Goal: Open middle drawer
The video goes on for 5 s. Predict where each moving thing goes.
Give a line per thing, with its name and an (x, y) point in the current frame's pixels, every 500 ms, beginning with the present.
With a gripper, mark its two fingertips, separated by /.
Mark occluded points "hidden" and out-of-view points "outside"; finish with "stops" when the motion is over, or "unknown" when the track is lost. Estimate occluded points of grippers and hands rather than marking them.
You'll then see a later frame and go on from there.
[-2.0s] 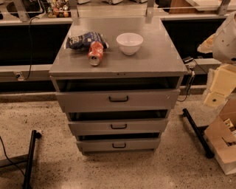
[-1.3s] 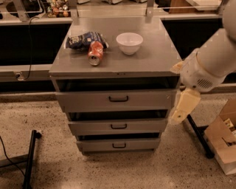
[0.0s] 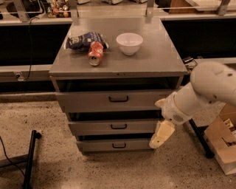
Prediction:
robot gripper: (155, 104)/(152, 147) (152, 104)/(147, 145) (144, 116)/(139, 153) (145, 114)/(139, 153) (145, 115)/(138, 151) (145, 116)/(138, 150) (144, 117)/(137, 150) (142, 117)/(136, 149) (141, 116)/(136, 147) (140, 114)/(135, 145) (139, 115)/(135, 141)

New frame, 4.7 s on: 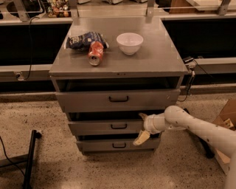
gray drawer with black handle: (118, 125) (118, 125) (118, 125) (118, 127) (118, 131) (118, 130) (118, 129) (118, 129) (119, 131) (119, 133) (119, 135)
robot gripper: (139, 114)/(135, 144) (139, 115)/(135, 139) (139, 117)/(136, 134) (139, 123)/(137, 135) (137, 133)/(136, 139) (139, 126)/(136, 142) (140, 119)/(136, 146) (139, 121)/(138, 150) (138, 128)/(139, 151) (138, 135)/(140, 151) (138, 140)/(142, 154)

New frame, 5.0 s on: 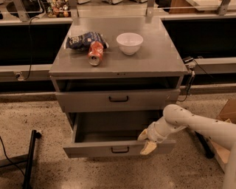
robot gripper: (138, 140)/(142, 154) (138, 129)/(143, 155) (138, 115)/(143, 149) (138, 118)/(140, 138) (137, 125)/(137, 129) (137, 129)/(138, 130) (138, 128)/(138, 130) (137, 129)/(138, 131) (139, 133)/(140, 134) (143, 137)/(143, 139) (145, 140)/(146, 142)

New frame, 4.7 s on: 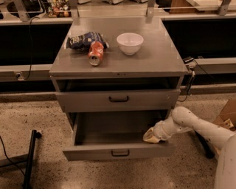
gray drawer with black handle: (119, 136) (119, 137) (119, 138) (119, 138) (119, 138) (119, 138) (119, 138) (119, 140) (120, 143) (120, 144) (120, 145)
robot gripper: (143, 138)/(144, 140) (146, 141)/(147, 143) (147, 142)/(149, 145) (147, 142)/(148, 145) (138, 140)/(139, 143) (130, 139)/(131, 142) (129, 143)/(131, 145) (130, 147)/(132, 149) (133, 152)/(135, 154) (134, 153)/(136, 155) (135, 147)/(136, 150)

